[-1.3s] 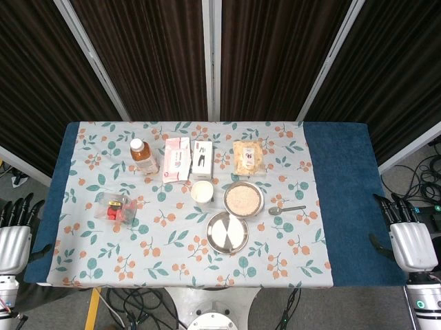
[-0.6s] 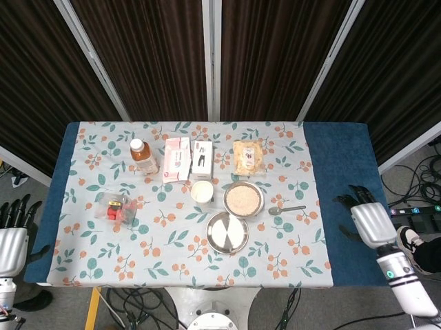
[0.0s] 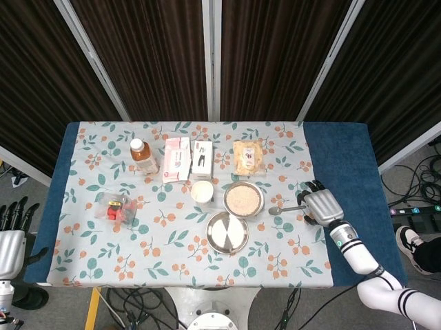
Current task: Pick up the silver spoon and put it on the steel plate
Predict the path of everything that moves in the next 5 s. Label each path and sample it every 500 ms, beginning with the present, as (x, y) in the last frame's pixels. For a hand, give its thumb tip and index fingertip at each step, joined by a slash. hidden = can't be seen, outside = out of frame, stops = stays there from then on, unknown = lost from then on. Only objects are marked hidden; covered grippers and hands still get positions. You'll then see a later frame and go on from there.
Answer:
silver spoon: (286, 210) (286, 210) (286, 210) (286, 210) (284, 206) (278, 199) (258, 192) (252, 190) (249, 190) (254, 190) (249, 186)
right robot hand: (305, 217)/(299, 204) (297, 214)/(292, 204) (295, 213)/(291, 205) (294, 213)/(290, 207) (292, 207)/(288, 201) (287, 199)/(281, 193) (265, 190)/(259, 186) (256, 187)/(250, 183) (254, 187)/(248, 183) (262, 188)/(256, 183) (258, 185)/(252, 178)

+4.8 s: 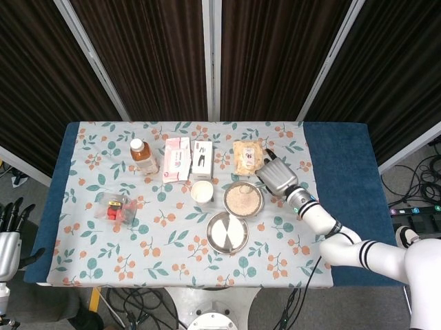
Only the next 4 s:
silver spoon: (256, 187) (232, 184) (214, 182) (209, 180) (209, 179) (215, 185) (230, 213) (235, 232) (229, 232)
right robot hand: (266, 187)/(260, 179) (241, 182)/(234, 175) (222, 176)/(213, 172) (216, 171)/(209, 168) (215, 172)/(212, 167) (224, 178)/(219, 172) (237, 210)/(230, 201) (242, 229)/(234, 219) (234, 230)/(225, 218)

